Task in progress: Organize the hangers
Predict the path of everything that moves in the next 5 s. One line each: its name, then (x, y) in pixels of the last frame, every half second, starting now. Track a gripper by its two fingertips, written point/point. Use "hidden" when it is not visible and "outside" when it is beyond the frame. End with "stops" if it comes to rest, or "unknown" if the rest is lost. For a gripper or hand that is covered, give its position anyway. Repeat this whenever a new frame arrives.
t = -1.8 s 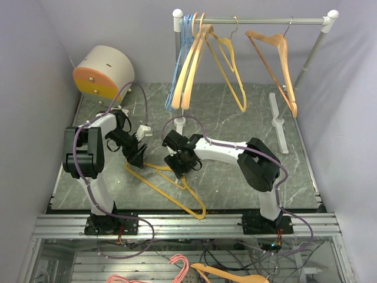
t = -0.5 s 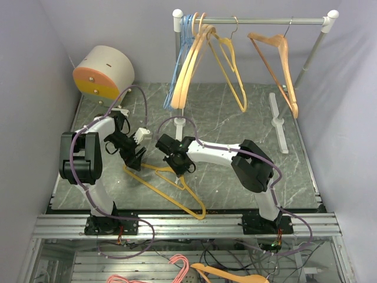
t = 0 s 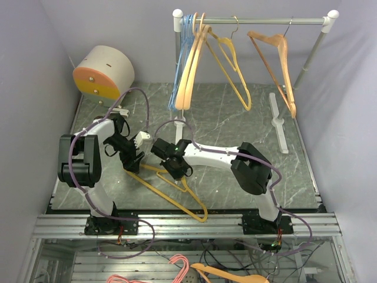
right gripper: (177, 180)/(183, 177) (177, 183)/(185, 179) (177, 183)/(186, 177) (179, 181)/(189, 174) (179, 183)/(189, 174) (177, 185)/(191, 174) (174, 185)/(190, 172) (174, 184)/(188, 172) (176, 183)/(186, 175) (179, 181)/(184, 178) (179, 181)/(183, 179)

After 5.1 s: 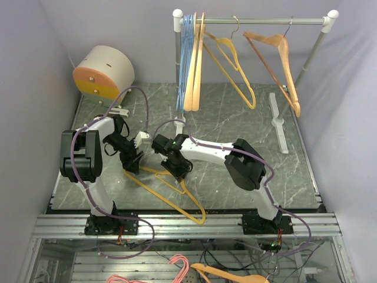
yellow plastic hanger: (169, 191) (169, 192) (171, 193) (170, 199) (169, 206) (168, 208) (168, 208) (168, 208) (168, 208) (169, 206) (170, 203)
left gripper: (131, 172)/(138, 175) (130, 168)/(138, 171) (133, 170)/(140, 173) (133, 181)/(139, 184) (132, 193)/(136, 195) (129, 196)/(132, 197) (128, 195)/(131, 196) (128, 195)/(131, 196) (127, 176)/(133, 178) (125, 161)/(133, 163) (123, 156)/(131, 157)
right gripper: (179, 182)/(183, 179) (179, 182)/(183, 180) (181, 183)/(185, 180) (184, 182)/(188, 181) (185, 181)/(189, 181) (182, 187)/(187, 186) (183, 197)/(189, 195) (188, 208)/(193, 205) (182, 201)/(187, 199) (179, 196)/(183, 194) (183, 191)/(186, 189)

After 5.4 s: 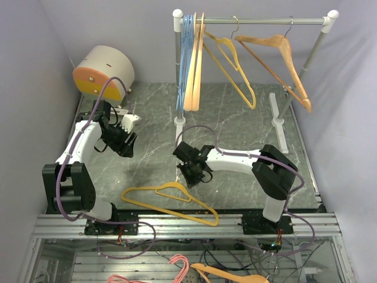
left gripper: (124, 157)/(132, 157) (125, 157)/(134, 159) (125, 160)/(134, 161) (125, 162)/(134, 163) (125, 165)/(133, 166) (123, 180)/(129, 182) (125, 187)/(129, 190) (128, 185)/(132, 188) (132, 184)/(136, 187) (134, 184)/(137, 186) (132, 178)/(135, 180)
right gripper: (188, 187)/(193, 186) (185, 189)/(196, 185) (182, 190)/(192, 186) (179, 191)/(187, 187) (177, 191)/(183, 189) (176, 191)/(180, 190) (178, 191)/(181, 189) (180, 189)/(184, 186) (180, 184)/(184, 183) (182, 184)/(186, 182) (190, 188)/(195, 187)

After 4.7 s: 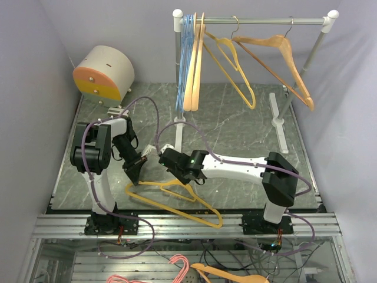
yellow plastic hanger: (175, 202) (173, 193) (171, 186) (168, 184) (169, 183) (169, 183) (170, 182) (171, 178) (177, 168) (181, 159) (190, 155)
left gripper: (134, 183)/(137, 185) (131, 175)/(134, 177) (127, 169)/(131, 171) (124, 168)/(128, 170) (125, 167)/(129, 168) (127, 165)/(130, 167) (128, 163)/(132, 164) (130, 158)/(134, 159) (133, 146)/(137, 145) (138, 135)/(141, 132) (143, 135)/(145, 125)
right gripper: (184, 185)/(188, 183) (194, 191)/(201, 190) (201, 195)/(212, 200) (202, 201)/(214, 206) (205, 196)/(220, 202) (206, 199)/(221, 200) (205, 202)/(218, 199) (206, 196)/(212, 195) (211, 189)/(215, 192) (212, 181)/(216, 184) (219, 170)/(222, 173)

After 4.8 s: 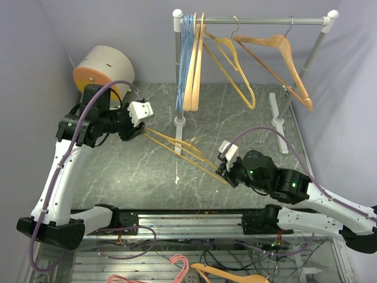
yellow plastic hanger: (186, 154) (199, 157) (212, 160) (212, 161) (211, 160) (213, 159) (211, 160) (205, 161) (200, 159) (197, 162) (196, 165)
left gripper: (142, 133)/(145, 128) (146, 140)/(145, 119) (150, 147)/(145, 111) (168, 159)/(166, 133) (185, 156)/(184, 137) (195, 152)/(193, 141) (188, 154)/(188, 150) (175, 154)/(177, 151) (163, 157)/(168, 141) (152, 149)/(159, 124) (146, 146)/(156, 119)
right gripper: (217, 172)/(220, 175) (223, 168)/(226, 171) (229, 164)/(232, 167) (228, 164)/(231, 167) (225, 164)/(228, 167) (228, 161)/(231, 164) (214, 161)/(222, 170) (203, 160)/(214, 174) (207, 159)/(213, 167) (207, 161)/(211, 166) (204, 163)/(207, 167)

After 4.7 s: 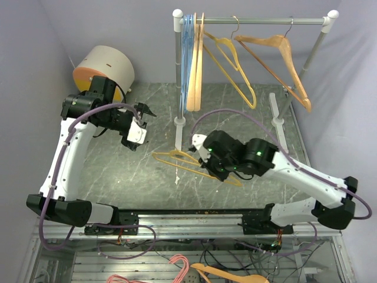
yellow plastic hanger: (194, 166) (197, 163) (199, 160) (201, 157) (209, 149) (223, 134) (232, 109) (226, 81) (229, 70) (231, 60) (229, 63)
left gripper: (147, 143)/(156, 116) (145, 148)/(156, 121) (142, 154)/(155, 126) (140, 160)/(155, 131) (138, 164)/(154, 135) (138, 166)/(154, 138) (144, 162)/(156, 130) (150, 158)/(156, 121) (149, 160)/(151, 127) (147, 163)/(146, 134) (147, 163)/(145, 138)
right gripper: (202, 165)/(206, 168) (205, 162)/(209, 166) (208, 160)/(212, 164) (212, 158)/(215, 162) (222, 155)/(226, 159) (240, 149)/(243, 153) (241, 126)/(244, 128) (228, 97)/(232, 96) (231, 87)/(235, 86) (234, 76)/(238, 75) (232, 79)/(236, 77)

